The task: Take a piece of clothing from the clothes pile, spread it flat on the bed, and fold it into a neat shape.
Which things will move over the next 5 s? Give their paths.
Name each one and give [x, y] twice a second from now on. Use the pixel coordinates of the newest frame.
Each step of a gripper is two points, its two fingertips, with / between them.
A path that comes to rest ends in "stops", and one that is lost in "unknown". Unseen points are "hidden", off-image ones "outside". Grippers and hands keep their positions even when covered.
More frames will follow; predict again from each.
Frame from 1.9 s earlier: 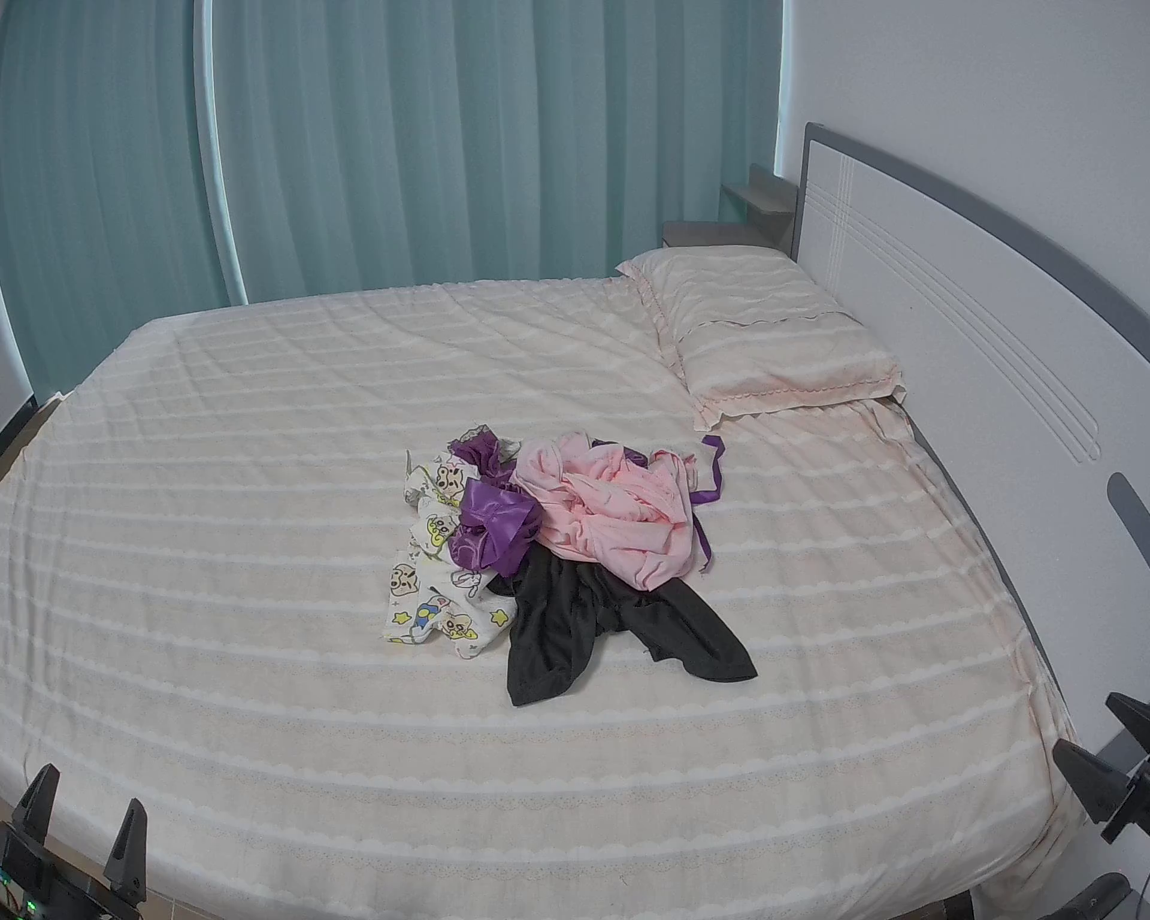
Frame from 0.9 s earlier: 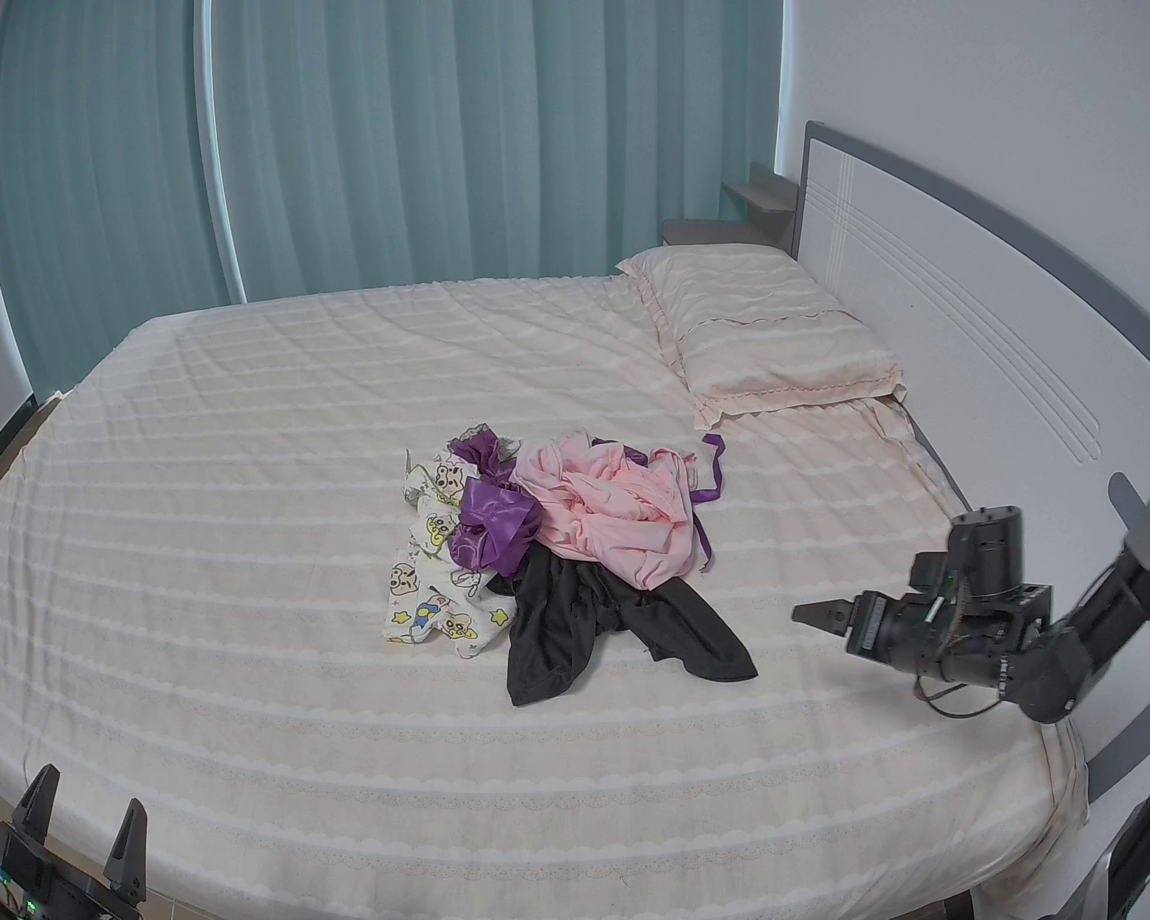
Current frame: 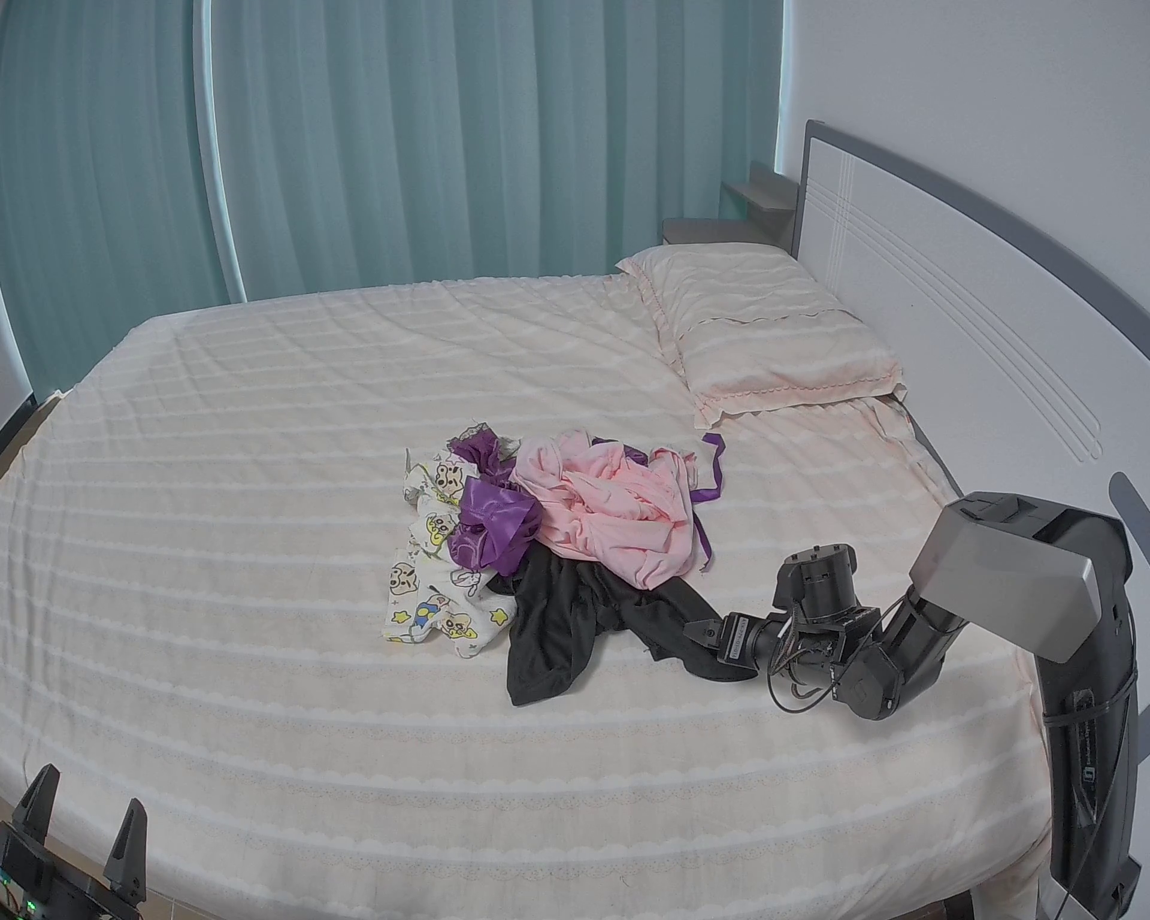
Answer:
robot's left gripper: [55, 768]/[136, 802] [55, 768]/[136, 802] [40, 750]/[117, 783] [109, 712]/[183, 767] [259, 703]/[336, 728] [416, 690]/[503, 682] [496, 683]/[575, 667] [527, 673]/[571, 660] [525, 673]/[531, 672] [519, 562]/[525, 558] [423, 440]/[428, 434]
robot's right gripper: [690, 626]/[755, 642] [662, 641]/[712, 647] [704, 645]/[708, 646] [722, 643]/[726, 645] [738, 647]/[741, 649] [738, 657]/[742, 658] [736, 660]/[740, 662] [736, 662]/[740, 664] [728, 667]/[732, 668] [723, 529]/[726, 531] [849, 361]/[848, 366]

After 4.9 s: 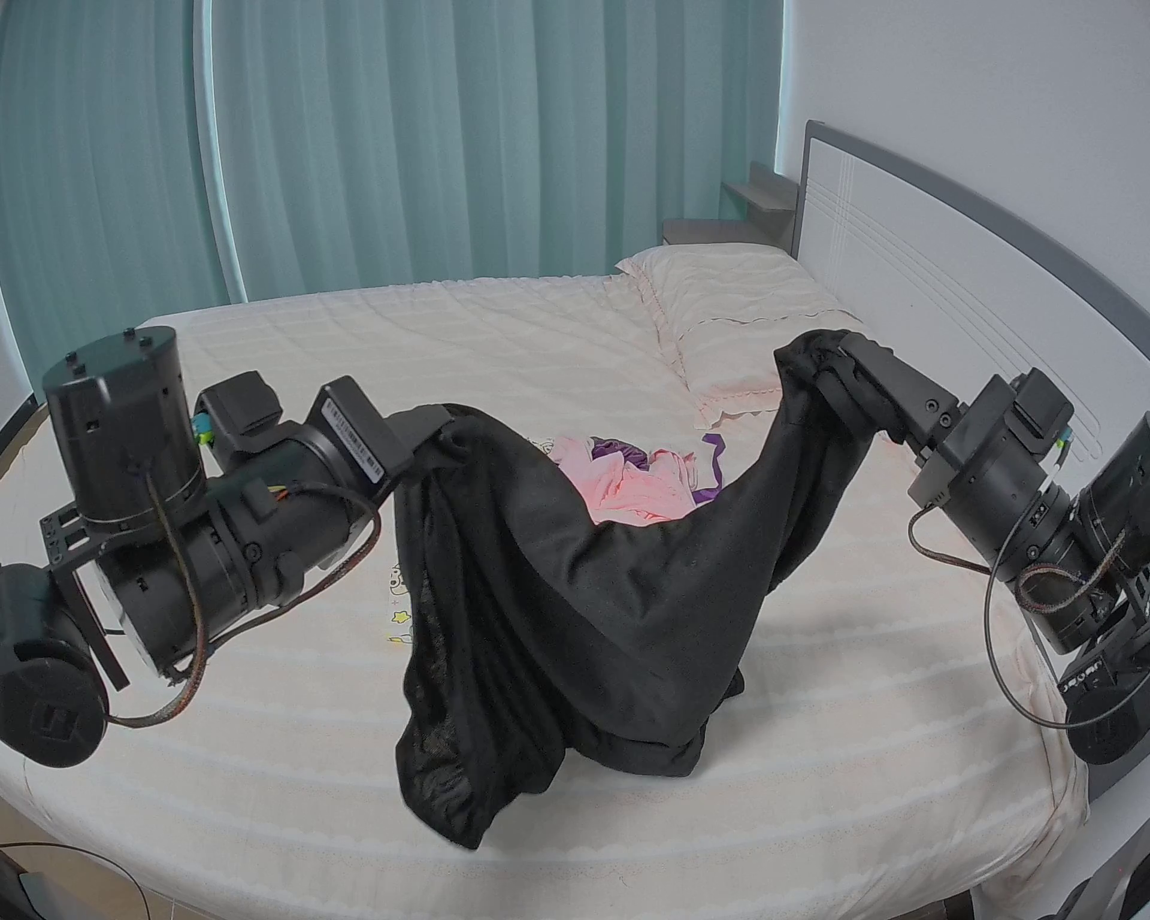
black T-shirt: [595, 595] [577, 658] [573, 674] [573, 662] [573, 650] [600, 656] [612, 663] [617, 668] [621, 671] [627, 673] [639, 675]
robot's left gripper: [435, 424]/[440, 417] [418, 550]/[422, 544] [416, 605]/[420, 600] [403, 593]/[406, 588] [394, 586]/[397, 581] [389, 579]/[392, 573] [383, 570]/[386, 564] stops
robot's right gripper: [853, 342]/[853, 347] [787, 487]/[789, 490] [782, 529]/[783, 532] [781, 529]/[783, 533] [782, 528]/[784, 531] [780, 525]/[782, 529] [779, 523]/[781, 526] [778, 519]/[779, 522] [778, 520]/[779, 524] [780, 513]/[782, 517] [788, 507]/[789, 511]

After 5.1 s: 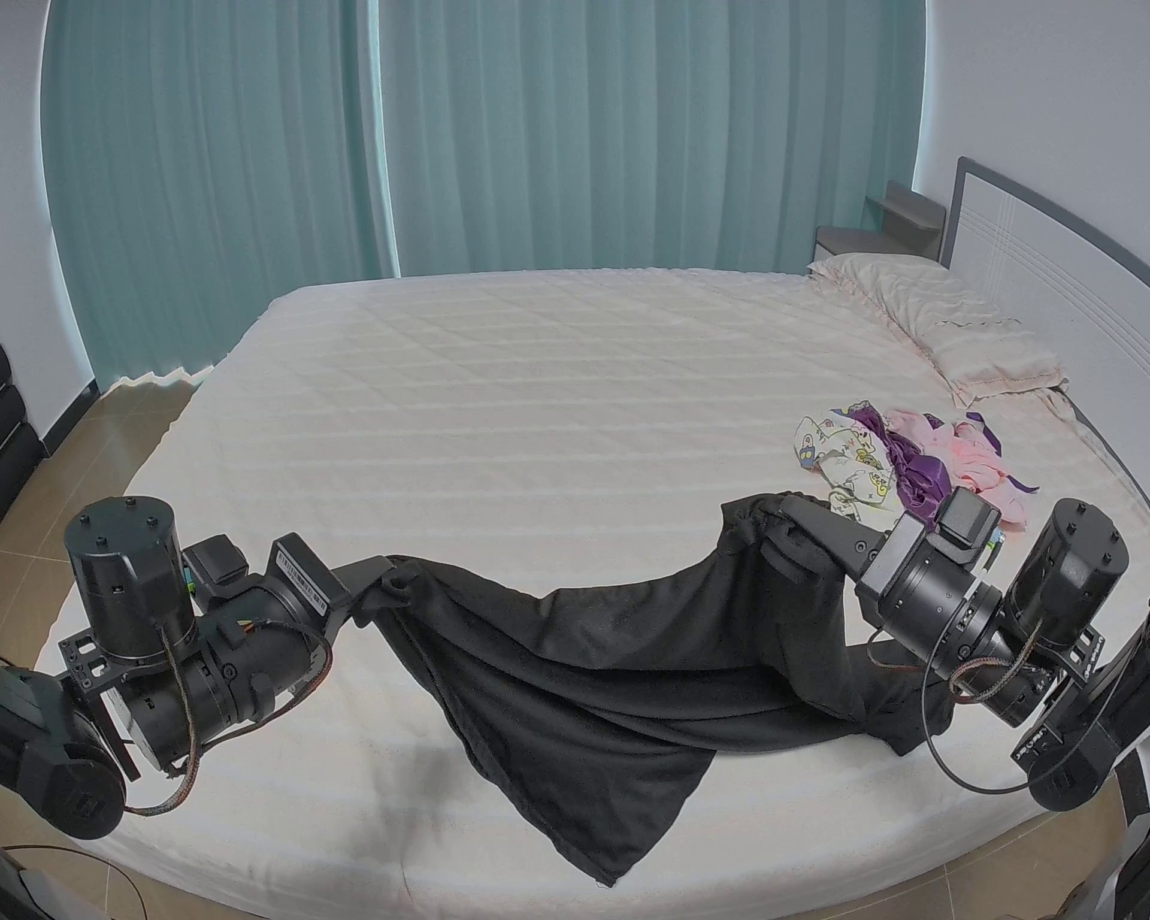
black T-shirt: [641, 676] [644, 681] [636, 650] [628, 603] [633, 562] [639, 520] [646, 548] [649, 597] [644, 641] [638, 668] [632, 695]
robot's left gripper: [384, 571]/[387, 565] [396, 589]/[399, 584] [366, 590]/[369, 584] [293, 512]/[295, 505] [235, 376]/[237, 367] [317, 433]/[321, 426] [376, 439]/[380, 432] [409, 446]/[413, 441] [438, 488]/[442, 484] [412, 531]/[462, 473] [377, 559]/[426, 501]
robot's right gripper: [792, 502]/[793, 506] [817, 543]/[818, 547] [894, 530]/[894, 533] [1013, 369]/[1010, 374] [1048, 73]/[1046, 81] [898, 173]/[899, 178] [858, 227]/[859, 232] [831, 283]/[833, 287] [809, 360]/[811, 363] [778, 391]/[814, 443] [793, 469]/[834, 518]

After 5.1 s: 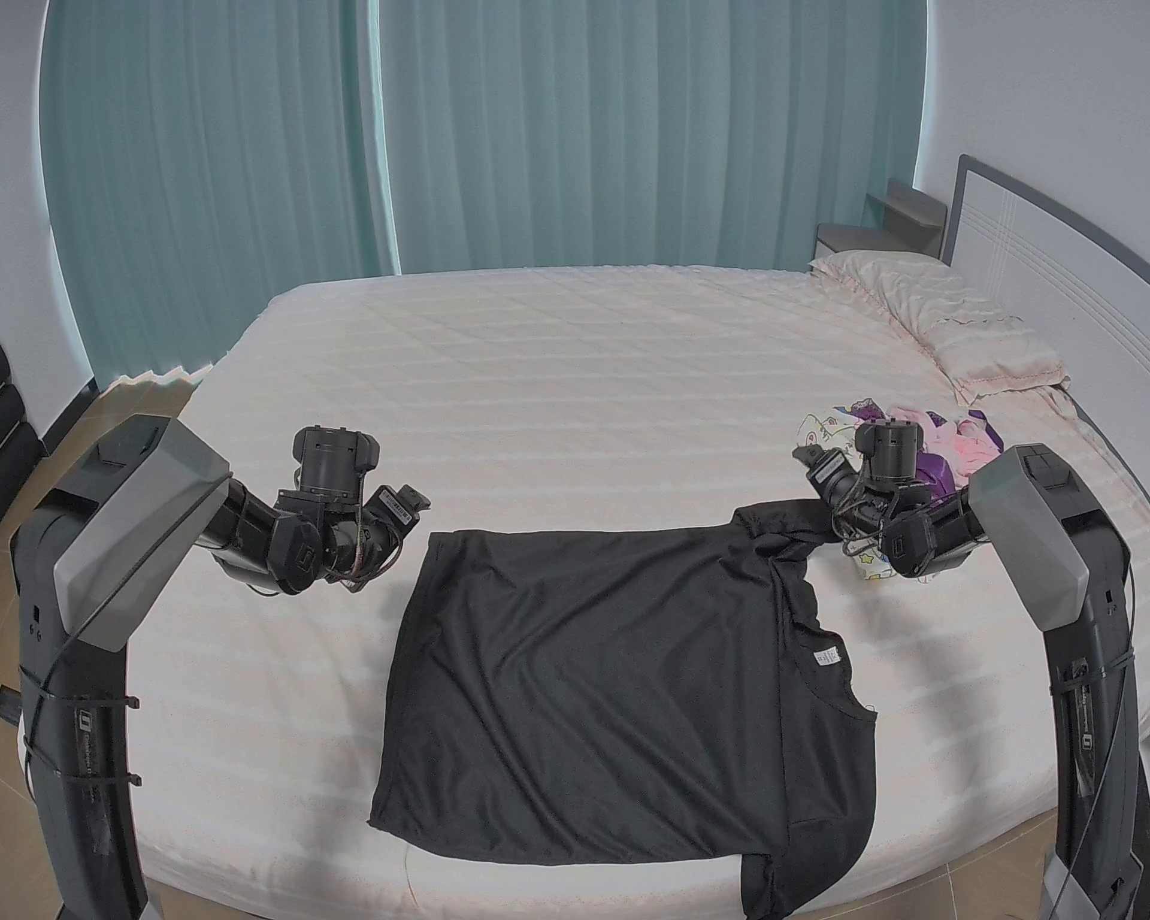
black T-shirt: [631, 701] [631, 698] [631, 701] [631, 701] [631, 701] [630, 702] [628, 706] [626, 710] [622, 714] [622, 716] [622, 739]
robot's left gripper: [376, 566]/[426, 508] [367, 601]/[419, 538] [362, 646]/[415, 582] [349, 698]/[403, 635] [339, 763]/[397, 711] [351, 815]/[419, 778] [383, 827]/[394, 823] [345, 871]/[350, 871] [306, 882]/[383, 883] [300, 819]/[381, 804] [300, 794]/[377, 770]
robot's right gripper: [801, 449]/[837, 503] [823, 411]/[844, 476] [813, 456]/[848, 515] [823, 517]/[862, 574] [842, 586]/[880, 638] [848, 598]/[885, 651] stops

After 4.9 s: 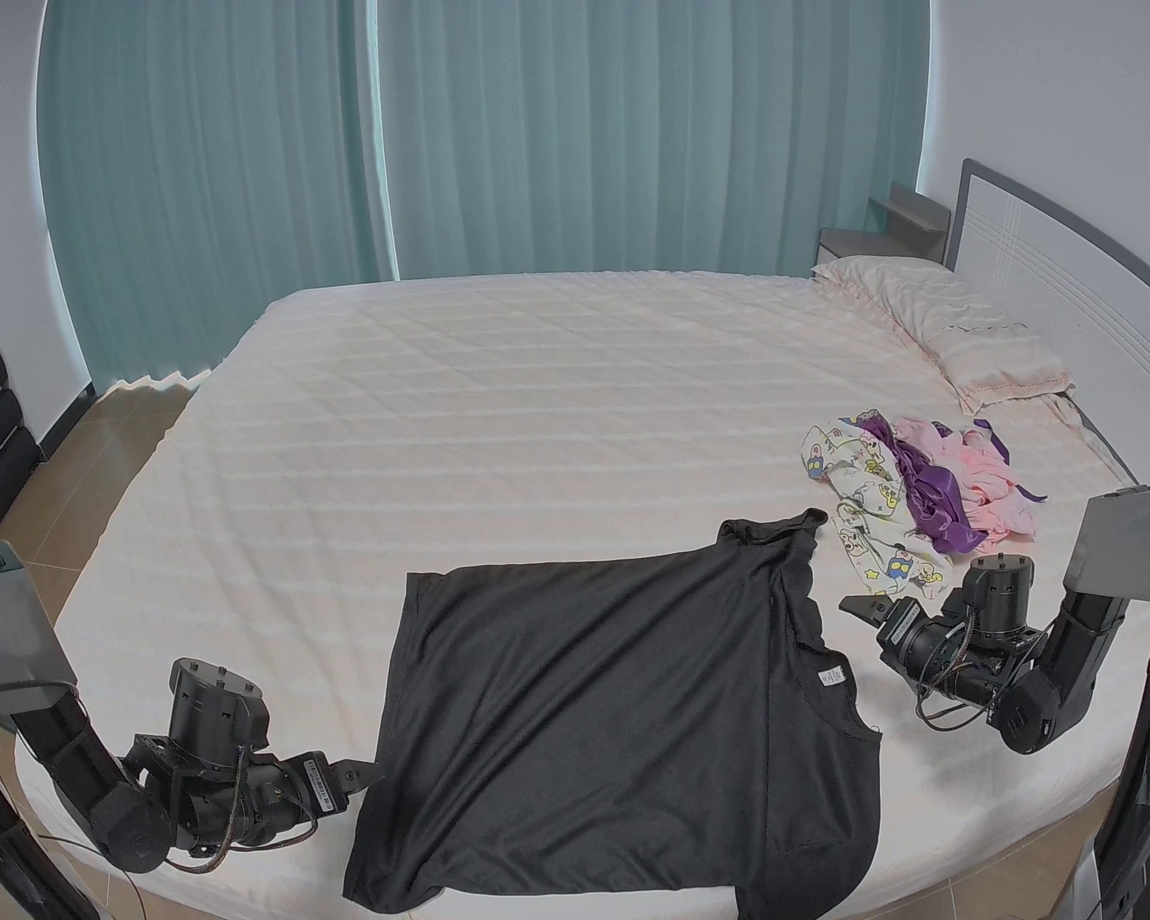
black T-shirt: [622, 735] [624, 753] [609, 751] [601, 754] [598, 755] [593, 753] [585, 749] [577, 745] [569, 740] stops
robot's left gripper: [300, 795]/[377, 771] [306, 791]/[380, 762] [318, 792]/[391, 758] [349, 691]/[411, 639] [361, 606]/[420, 560] [367, 602]/[424, 564] [374, 578]/[377, 576] [337, 555]/[340, 552] [313, 538]/[317, 535] [285, 564]/[336, 526] [278, 628]/[326, 578]
robot's right gripper: [845, 602]/[883, 653] [844, 603]/[882, 654] [843, 603]/[882, 654] [836, 607]/[876, 657] [831, 612]/[871, 661] [830, 615]/[871, 664] [828, 621]/[870, 668] [827, 623]/[869, 670] [819, 622]/[861, 667] [797, 624]/[845, 658] [744, 619]/[803, 633]

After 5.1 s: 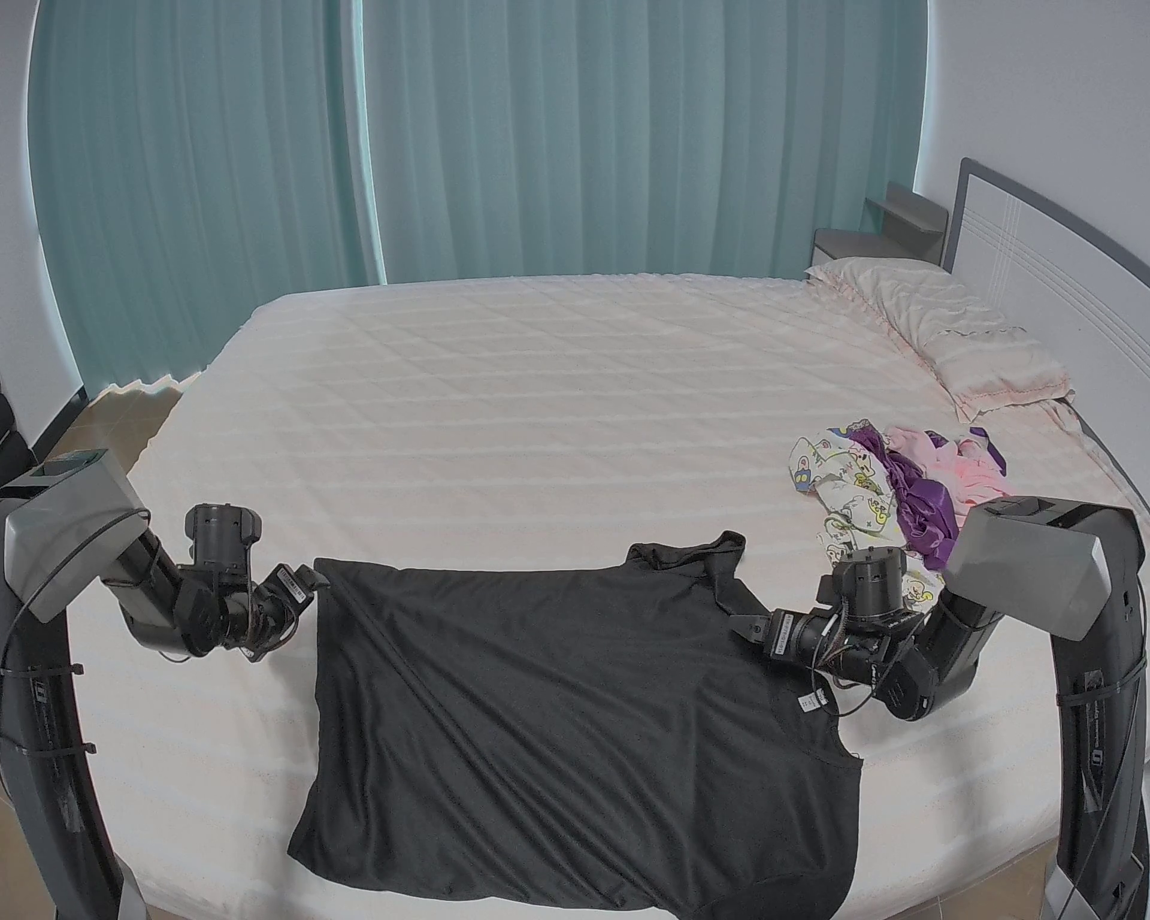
robot's left gripper: [277, 638]/[323, 586] [280, 673]/[325, 619] [280, 679]/[325, 624] [279, 683]/[324, 628] stops
robot's right gripper: [734, 618]/[796, 629] [761, 604]/[765, 604] [786, 592]/[790, 592] [773, 564]/[831, 584] [729, 484]/[780, 530] [703, 502]/[750, 544] [729, 511]/[731, 513] [743, 487]/[748, 491] [705, 485]/[755, 526] [724, 520]/[728, 523] [746, 472]/[748, 475]

